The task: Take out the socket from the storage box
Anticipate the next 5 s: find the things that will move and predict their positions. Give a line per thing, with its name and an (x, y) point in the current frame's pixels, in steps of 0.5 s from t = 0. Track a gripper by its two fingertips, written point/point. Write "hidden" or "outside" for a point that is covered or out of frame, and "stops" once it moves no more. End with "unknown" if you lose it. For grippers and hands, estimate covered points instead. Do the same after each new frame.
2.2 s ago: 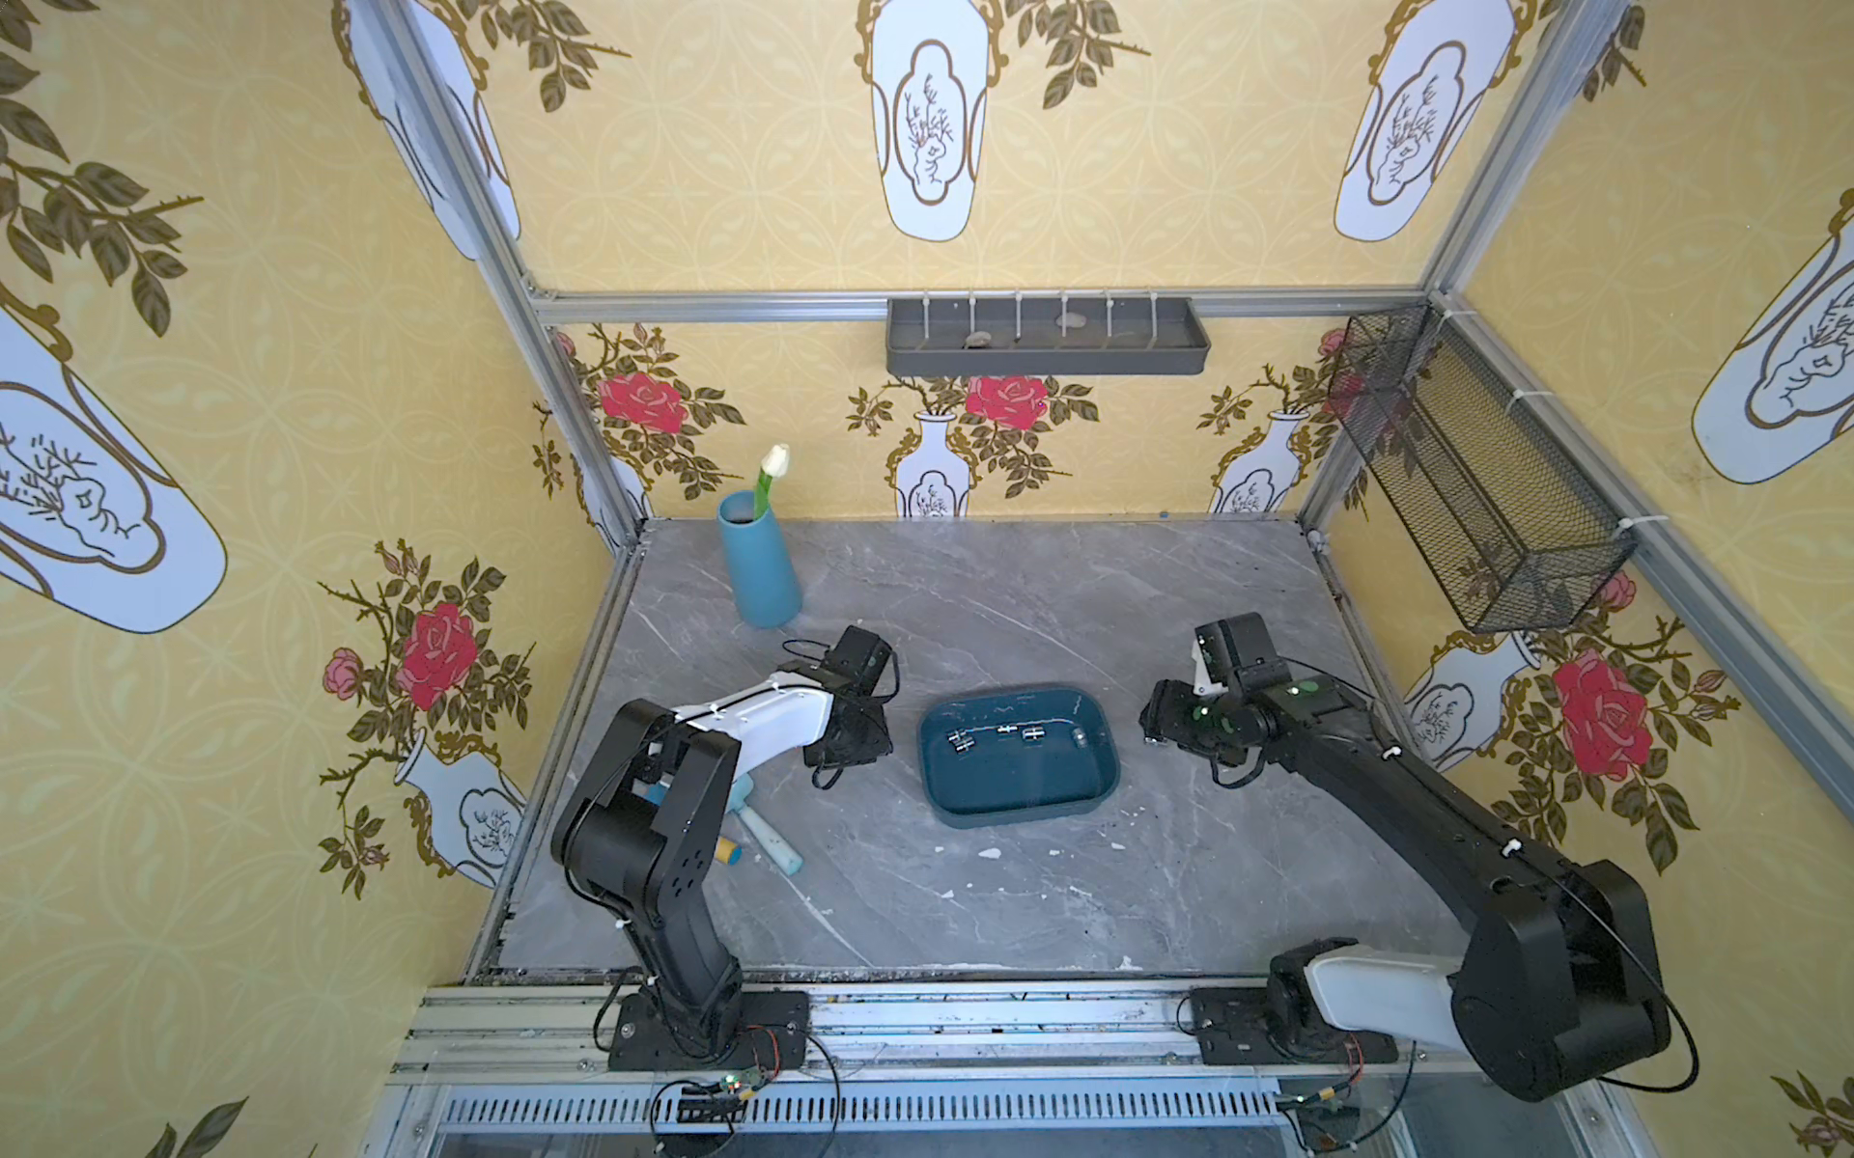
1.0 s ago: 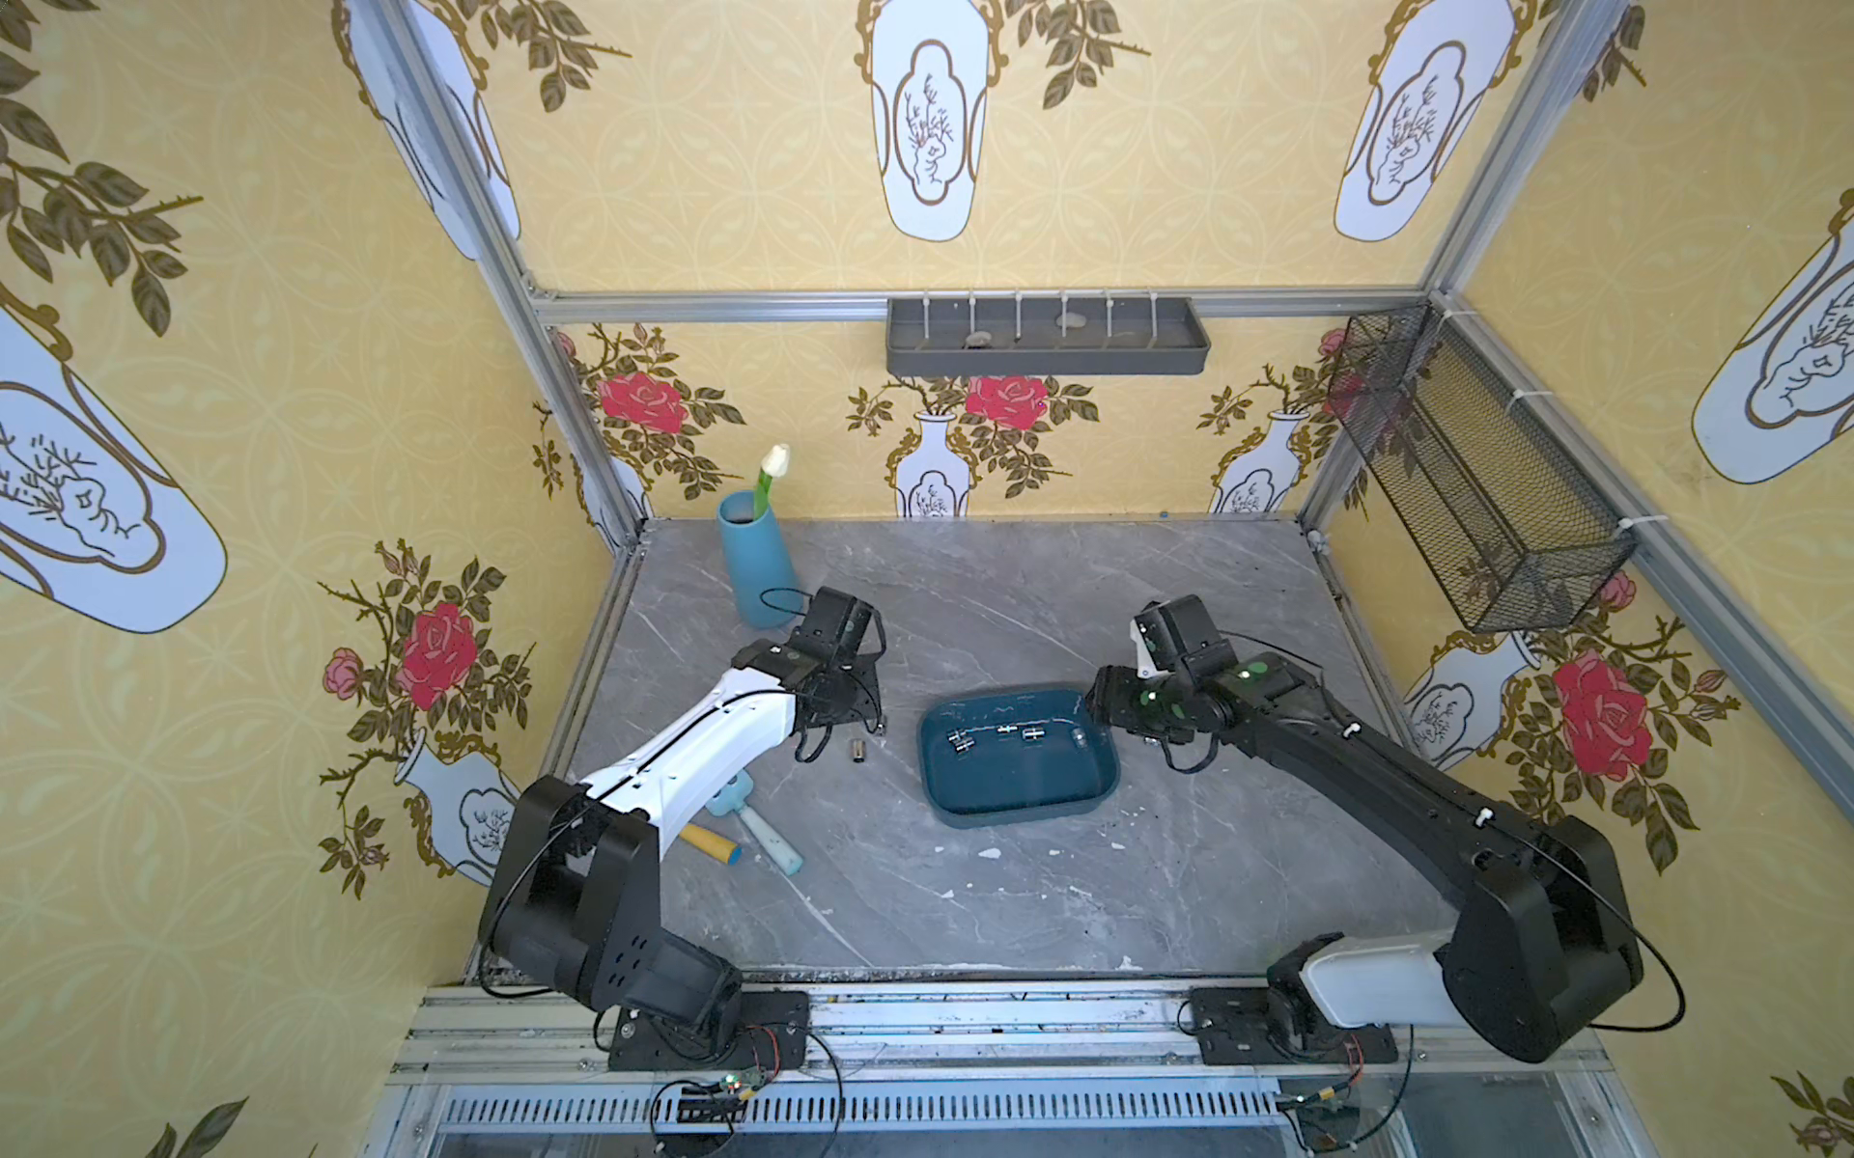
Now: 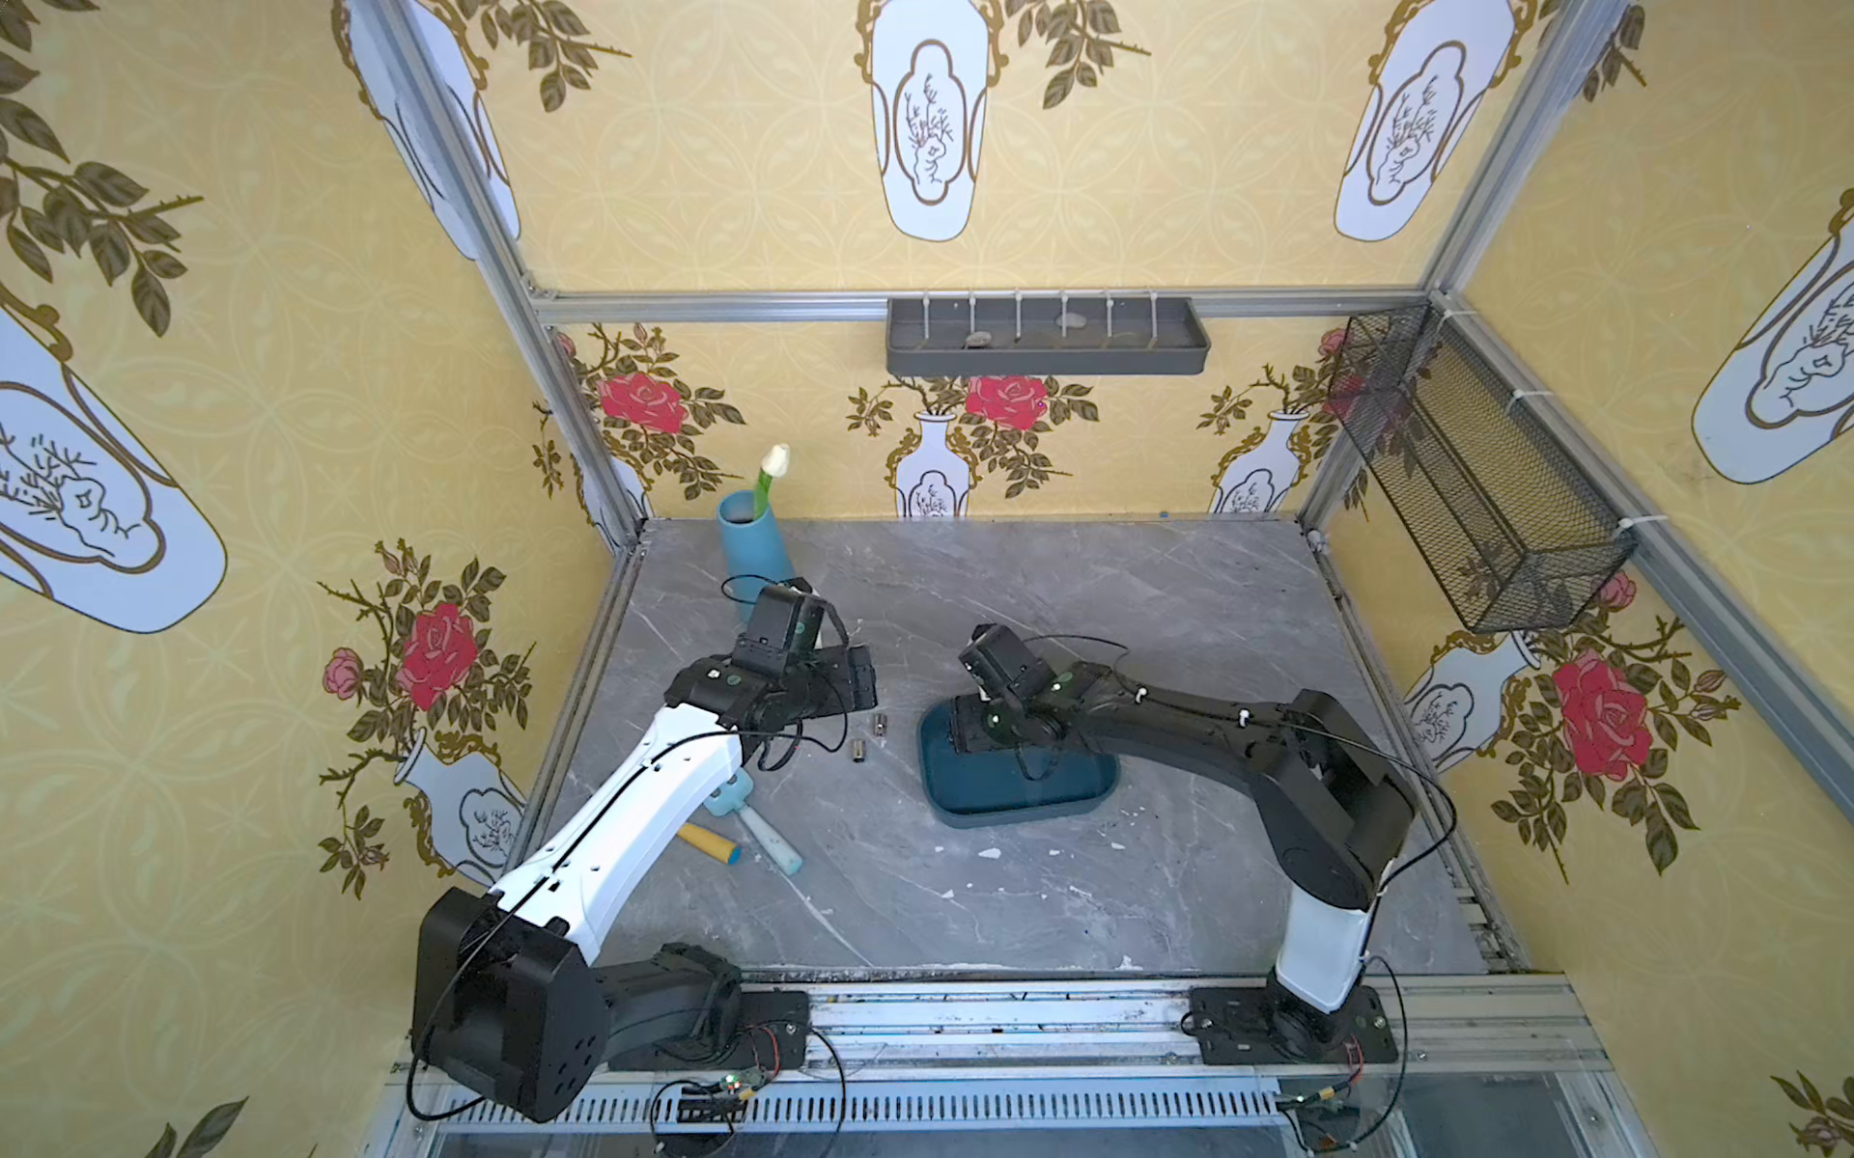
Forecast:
robot's right gripper: (952, 728)/(994, 723) (941, 743)/(981, 734) (943, 752)/(978, 742) (946, 749)/(974, 741) (952, 746)/(969, 741) (965, 739)/(982, 735) (1012, 703)/(1031, 699) (1138, 687)/(1157, 689) (1180, 723)/(1197, 729) (1183, 738)/(1201, 744) (1182, 736)/(1203, 743)

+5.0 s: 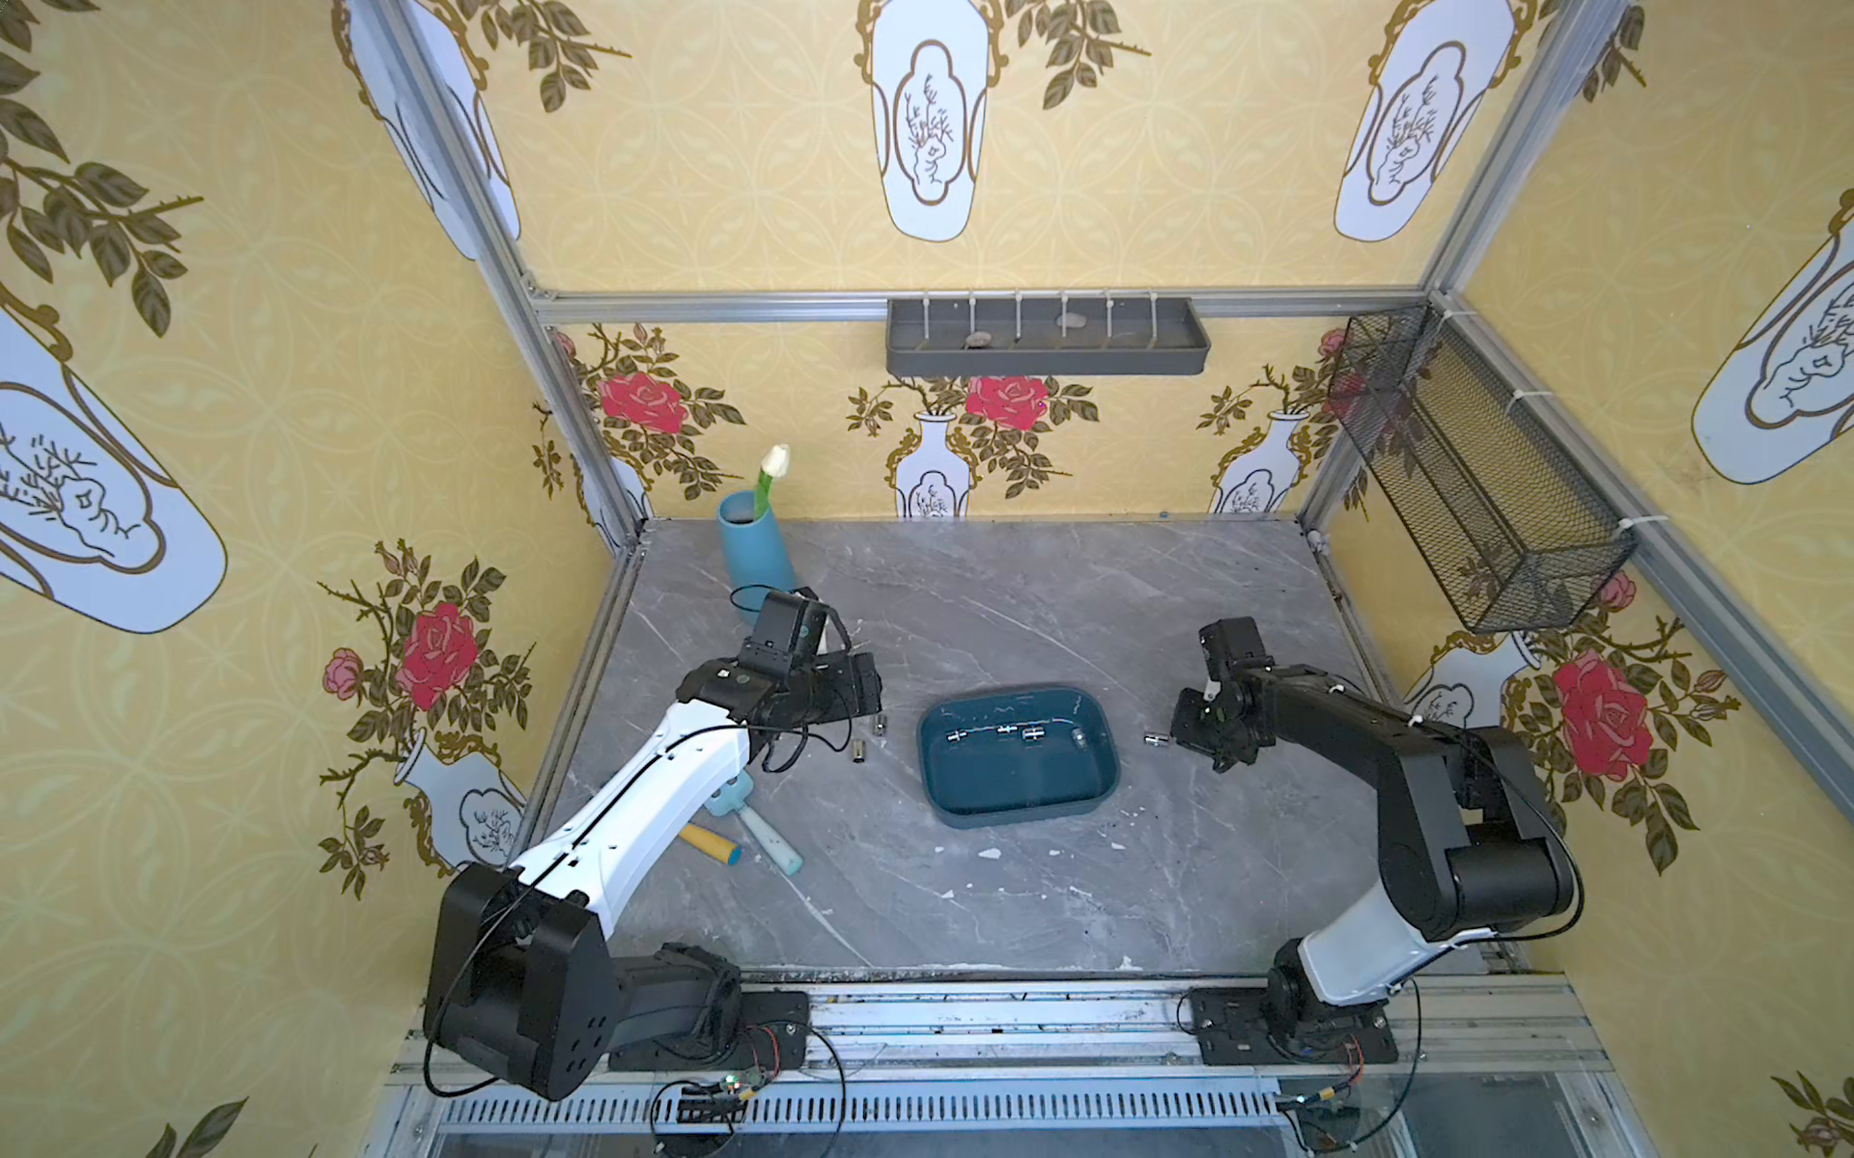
robot's left gripper: (817, 695)/(877, 679) (817, 695)/(877, 679) (819, 687)/(879, 671) (872, 679)/(934, 670) (971, 709)/(1028, 704) (992, 712)/(1047, 707) (1009, 724)/(1053, 721) (1018, 730)/(1054, 727) (1021, 732)/(1053, 730) (1025, 729)/(1045, 728) (1017, 726)/(1036, 725)
robot's right gripper: (1183, 736)/(1203, 743) (1179, 736)/(1205, 746) (1185, 721)/(1219, 734) (1189, 694)/(1232, 712) (1179, 699)/(1222, 720) (1175, 711)/(1218, 732) stops

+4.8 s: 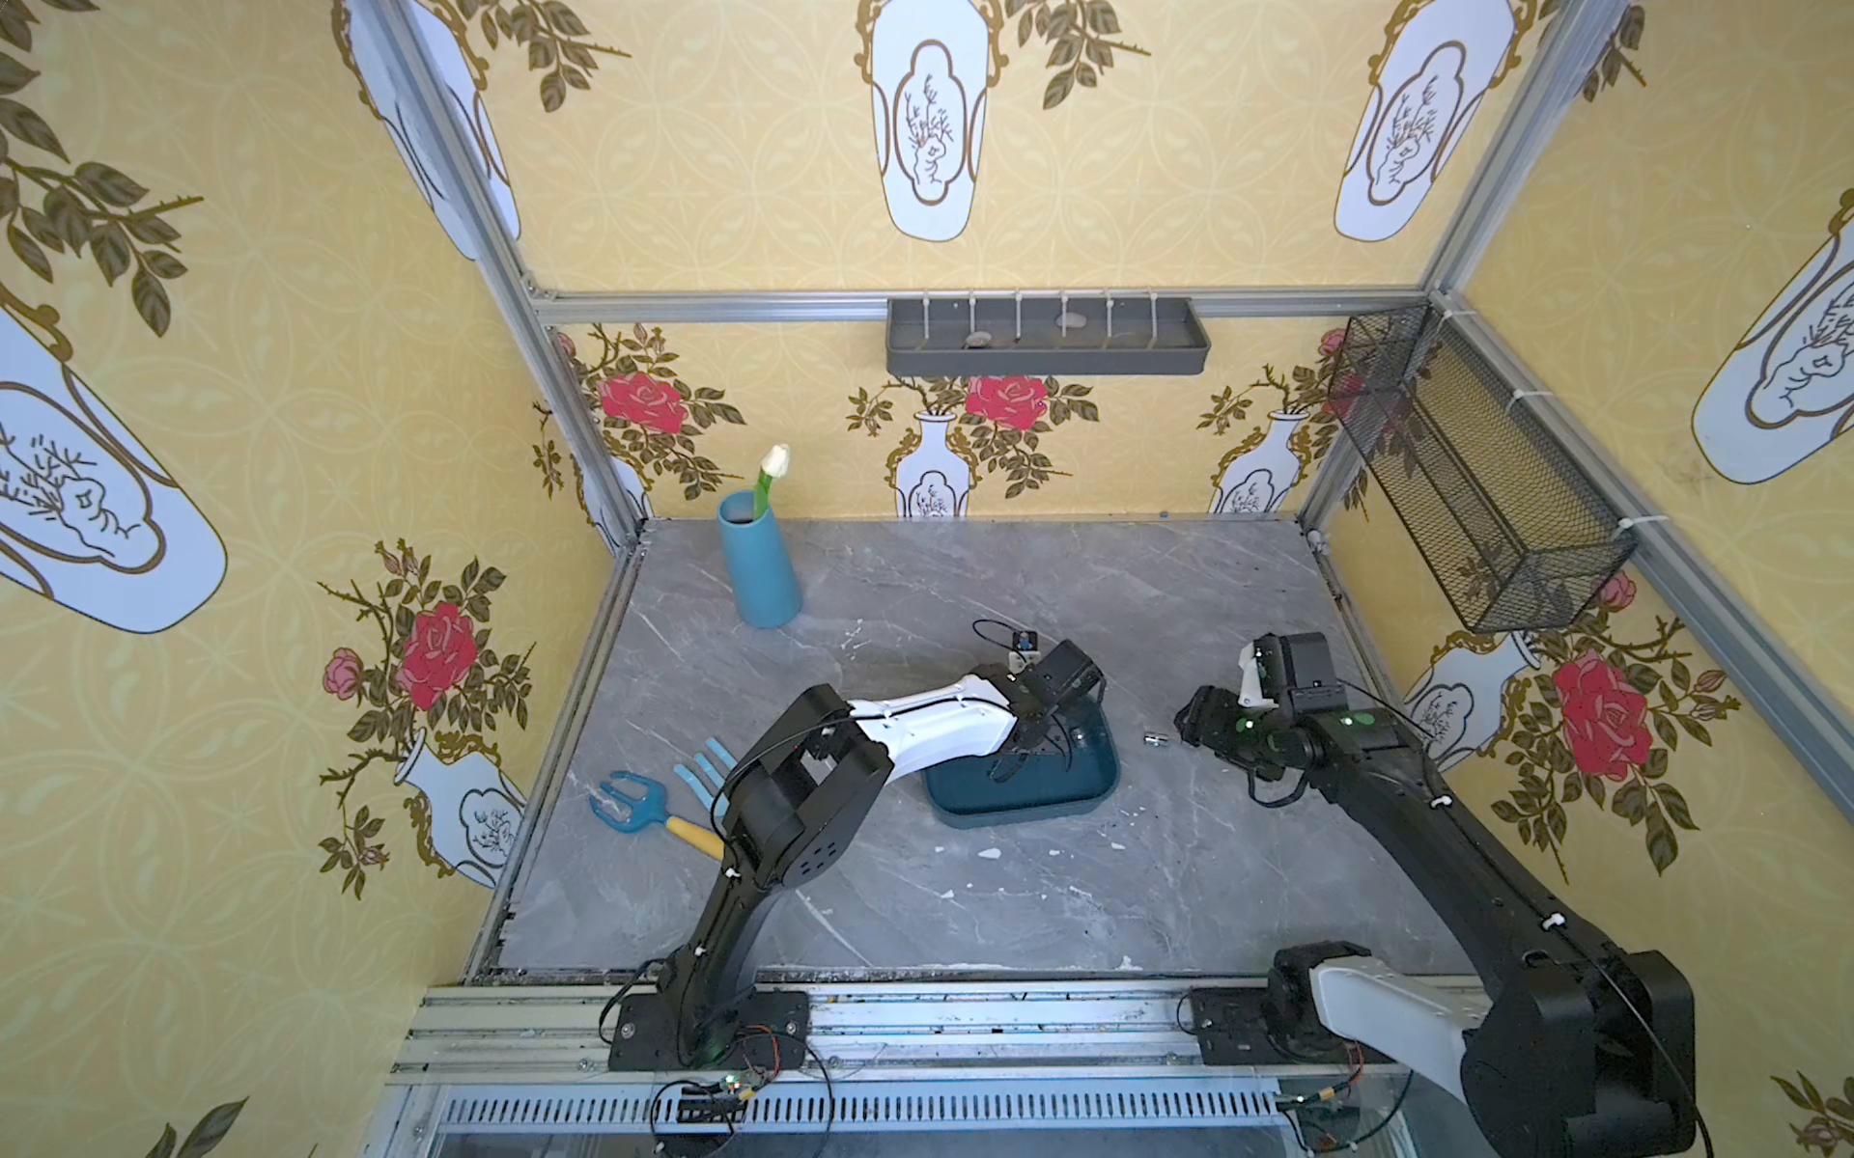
robot's left gripper: (1022, 727)/(1041, 726) (994, 708)/(1014, 707) (877, 684)/(897, 678) (818, 717)/(837, 709) (815, 733)/(832, 725) (816, 735)/(833, 726) (806, 730)/(836, 716) (799, 707)/(833, 692) stops
robot's right gripper: (1177, 719)/(1222, 741) (1176, 716)/(1221, 738) (1161, 711)/(1205, 733) (1119, 707)/(1164, 722) (1088, 710)/(1134, 723) (1073, 711)/(1120, 722) (1049, 717)/(1096, 726) (1000, 719)/(1046, 723) (990, 728)/(1032, 728) (984, 732)/(1022, 729) (989, 726)/(1012, 723)

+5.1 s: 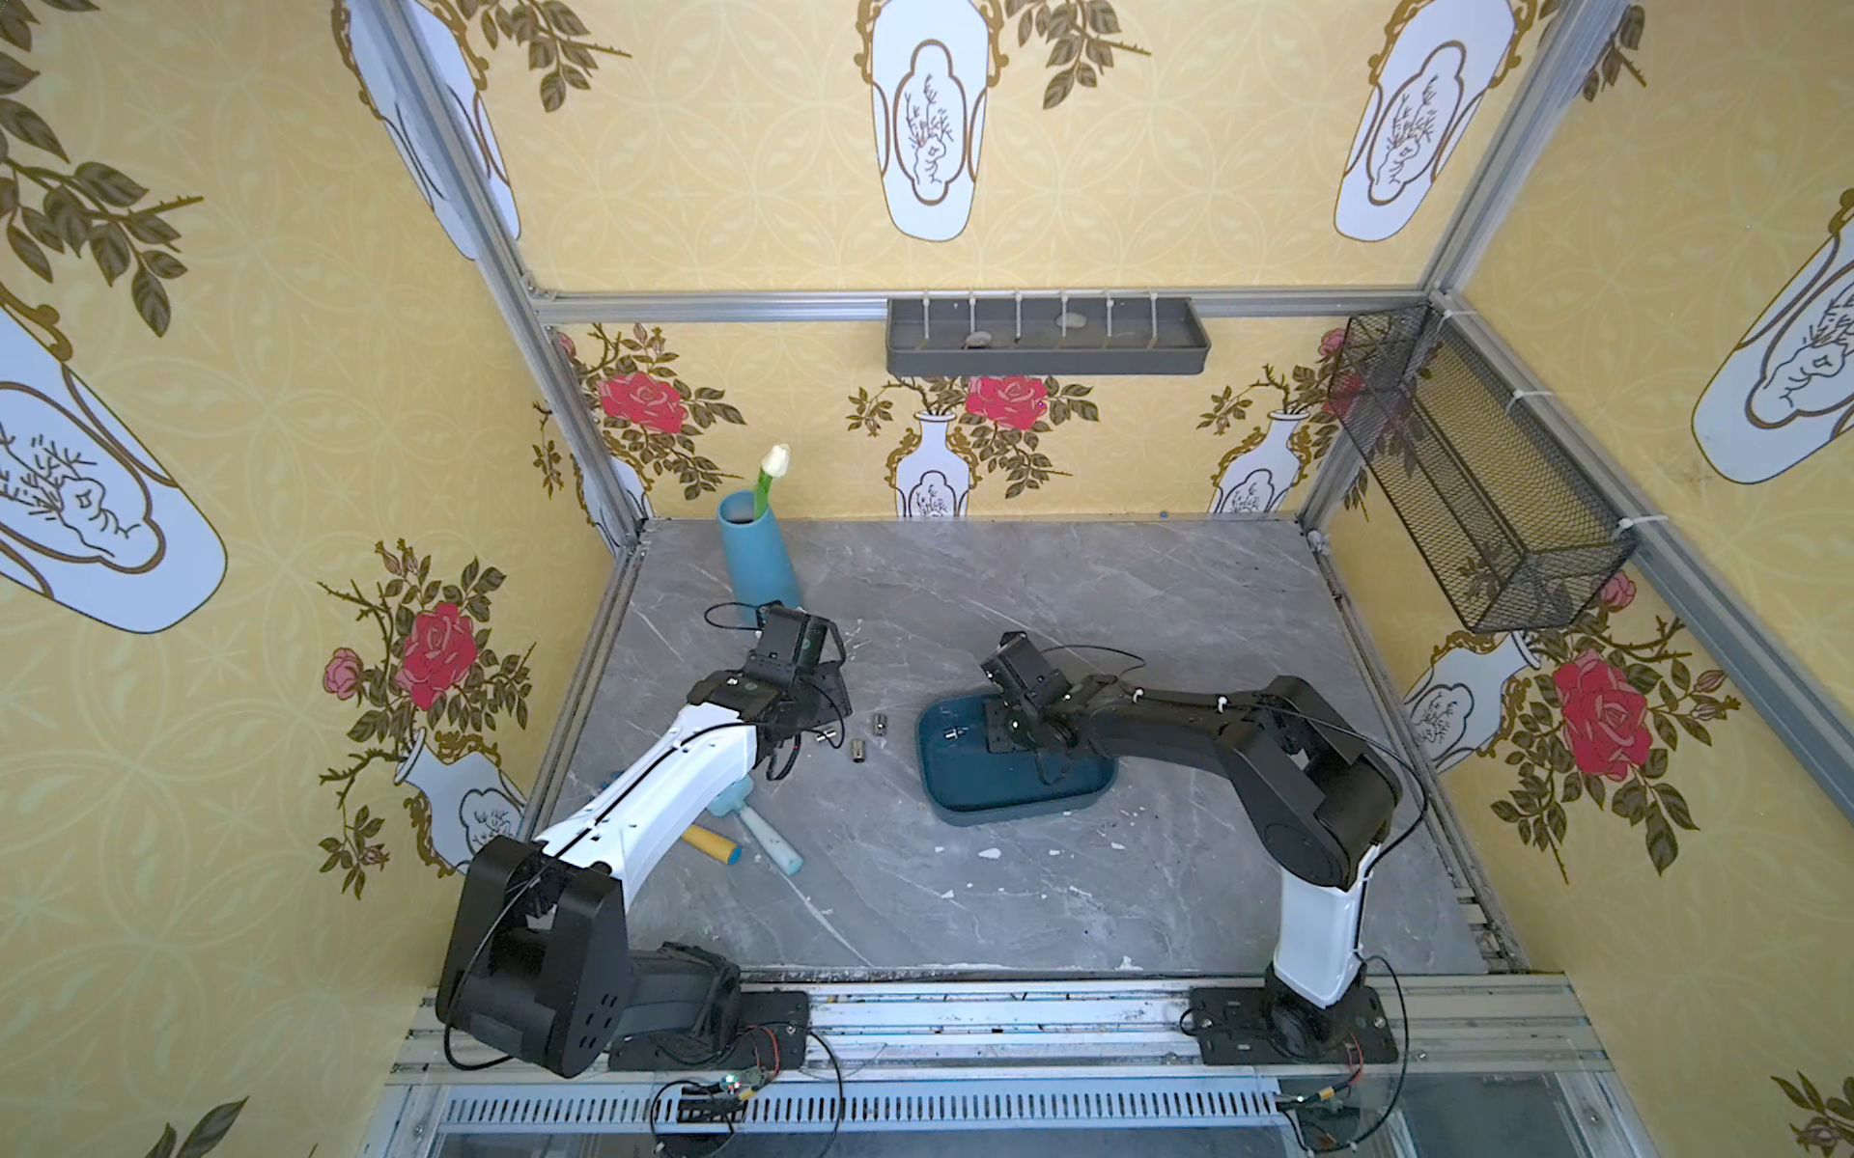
robot's right gripper: (992, 726)/(1012, 725) (1001, 717)/(1019, 715) (1073, 669)/(1092, 669) (1156, 685)/(1175, 688) (1159, 706)/(1177, 710) (1159, 717)/(1177, 720) (1157, 716)/(1182, 720) (1156, 696)/(1187, 702) (1152, 690)/(1183, 697) (1152, 685)/(1180, 690) (1153, 665)/(1169, 668)

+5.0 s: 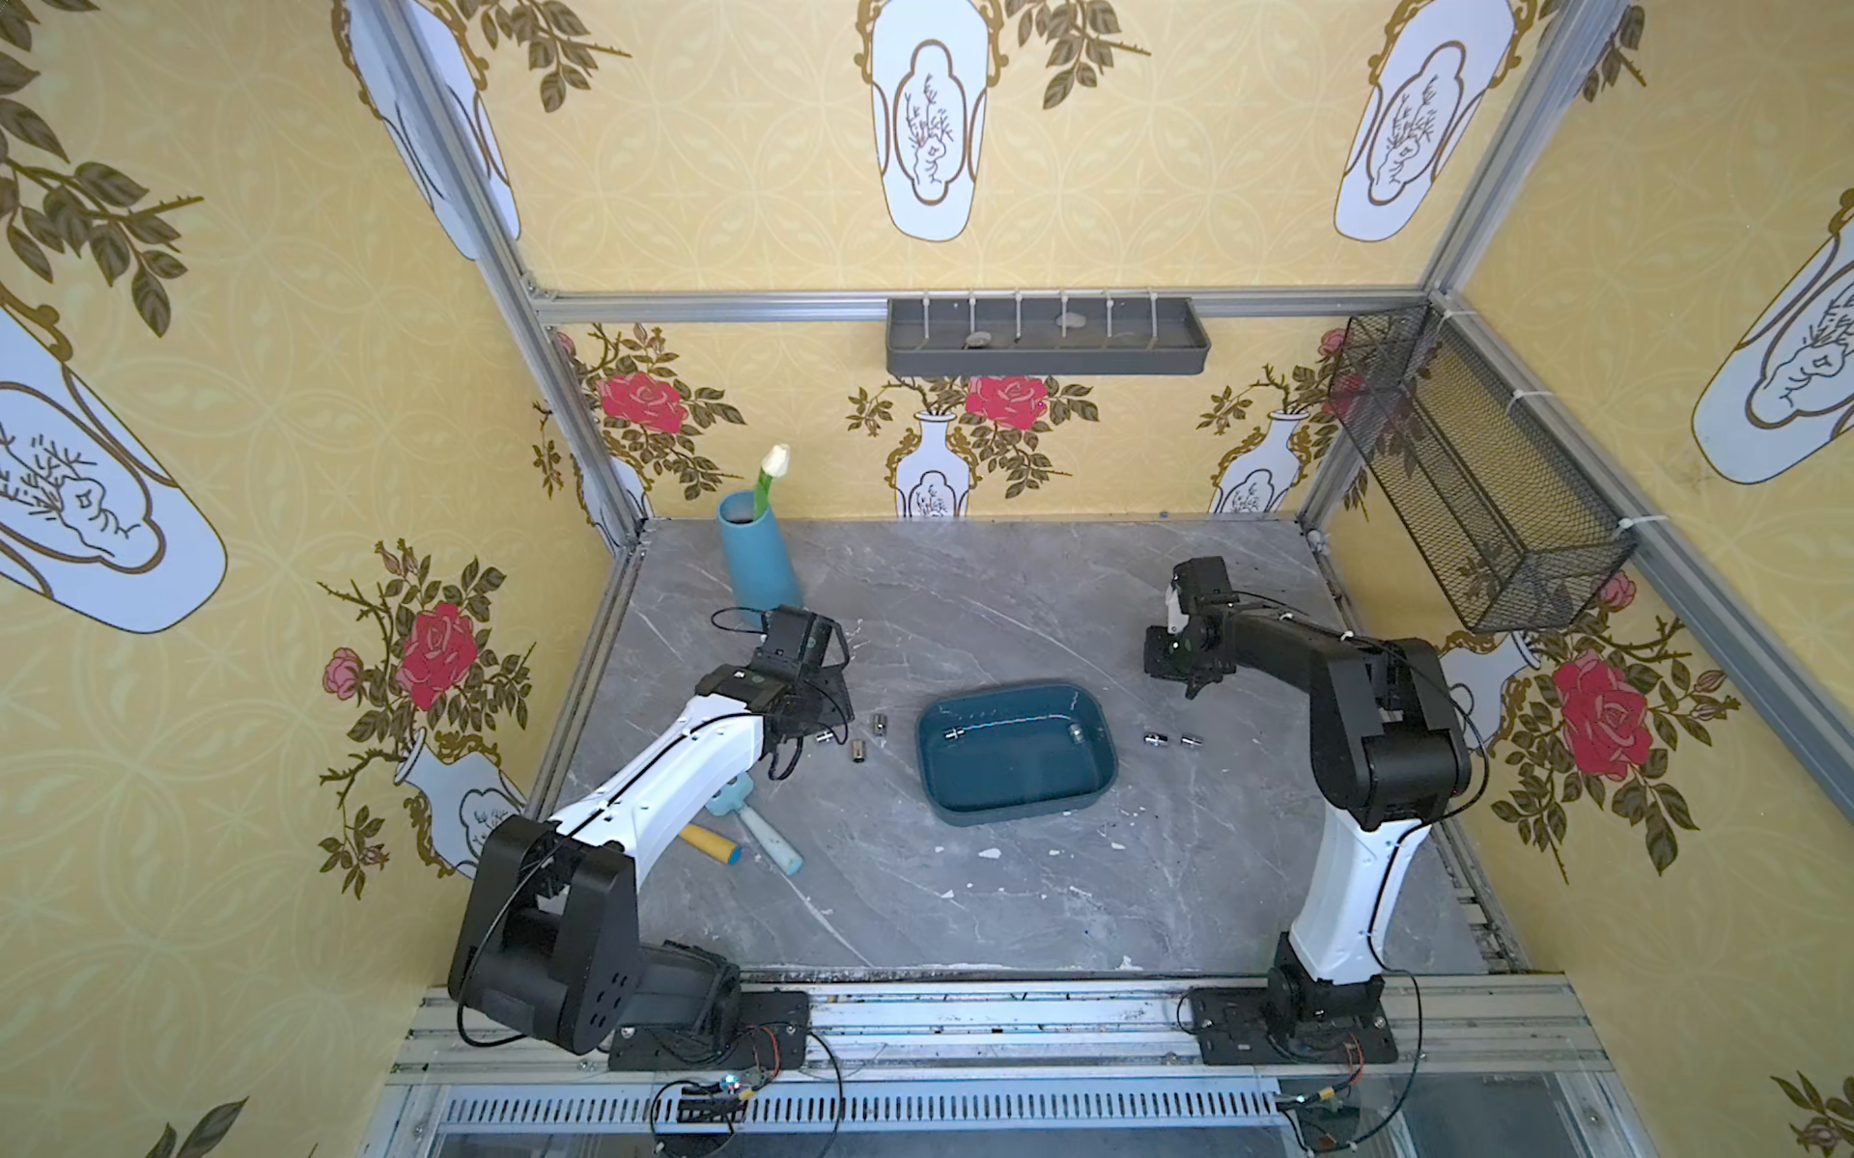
robot's right gripper: (1153, 665)/(1169, 668) (1153, 669)/(1169, 671) (1130, 707)/(1147, 707) (1118, 725)/(1135, 723) stops

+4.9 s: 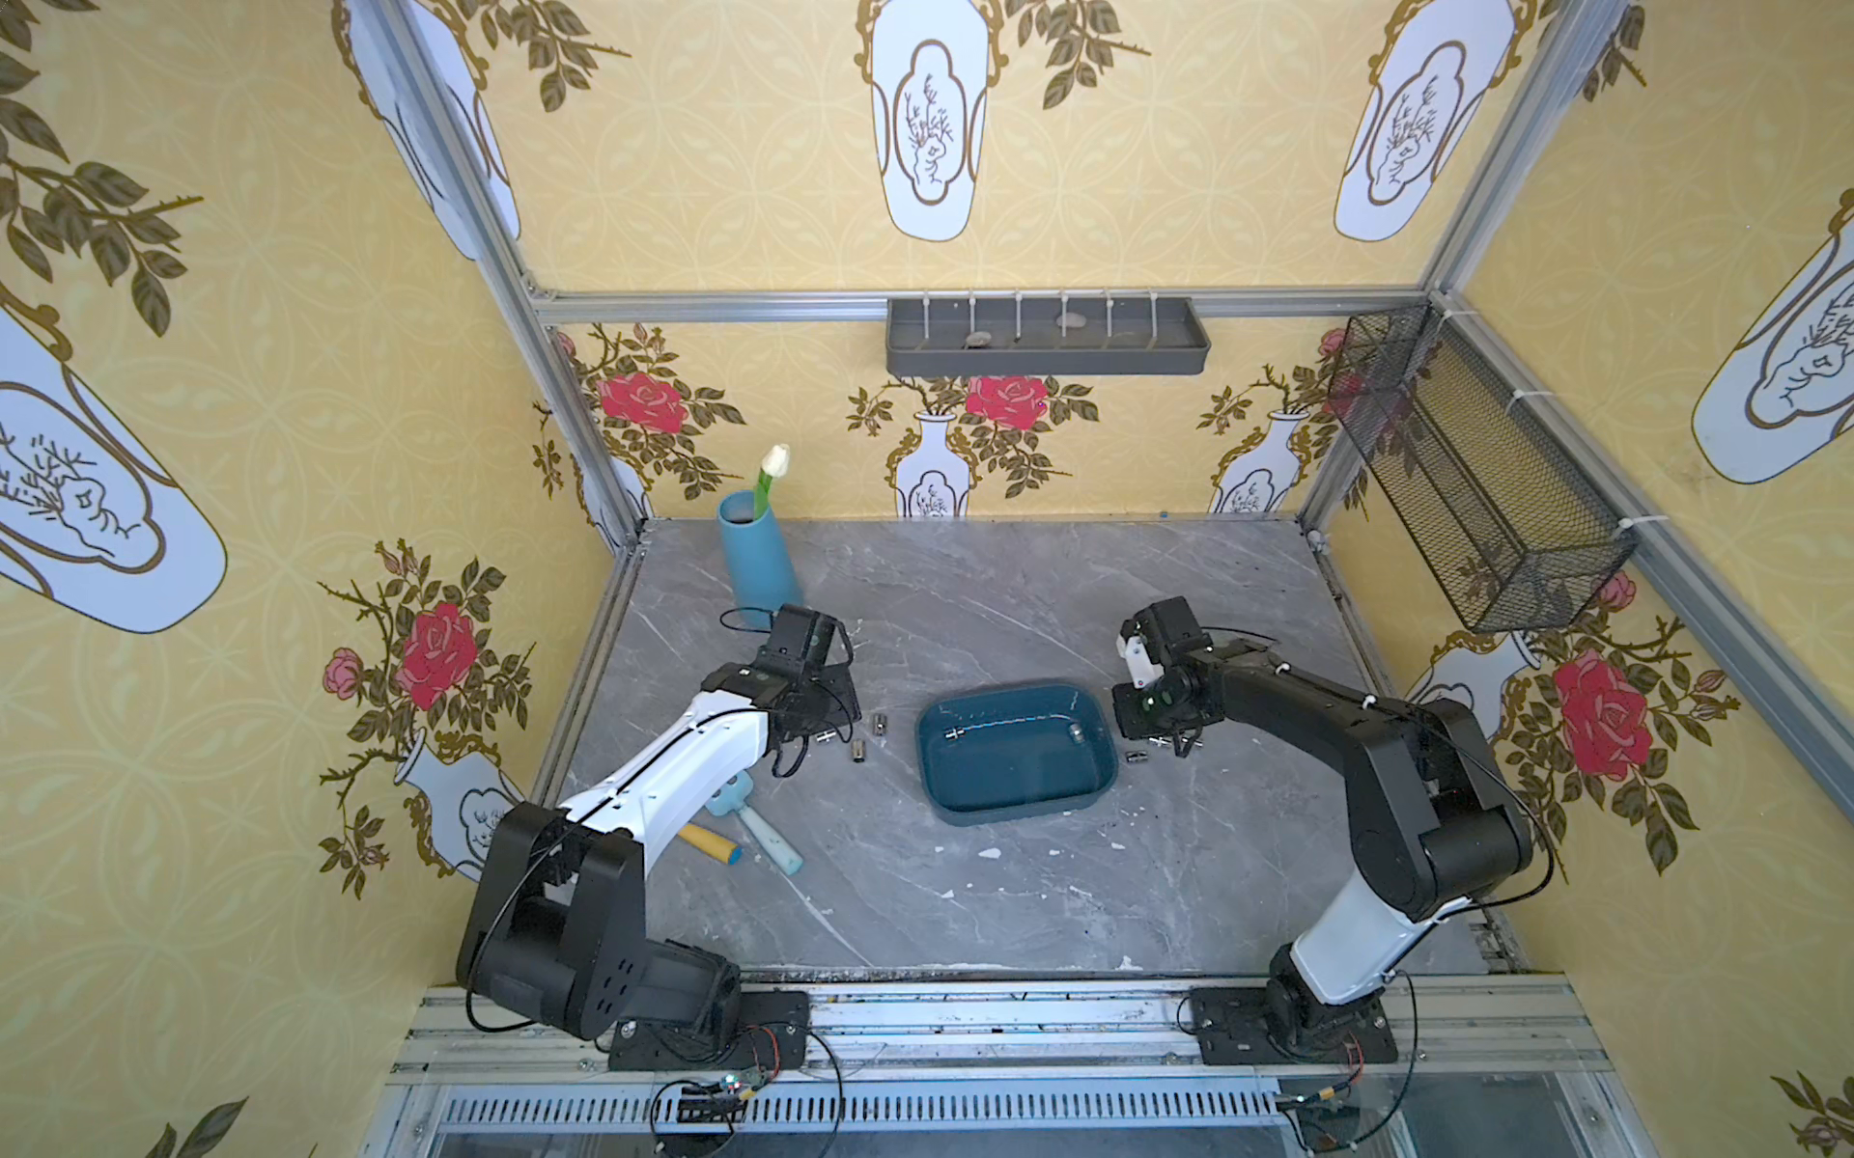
small metal socket: (953, 732) (953, 732) (953, 732) hidden hidden hidden (956, 770) stops
robot's left gripper: (803, 711)/(846, 695) (809, 709)/(852, 693) (909, 684)/(956, 678) (1014, 710)/(1058, 710) (1043, 725)/(1081, 726) (1052, 729)/(1086, 732) (1042, 722)/(1073, 725) (1035, 716)/(1067, 721) (1034, 710)/(1067, 716) (1048, 709)/(1071, 715) (1045, 707)/(1056, 710)
robot's right gripper: (1120, 724)/(1137, 722) (1120, 720)/(1137, 719) (1119, 694)/(1144, 694) (1112, 687)/(1141, 689) (1100, 691)/(1128, 697) (1092, 695)/(1119, 704) stops

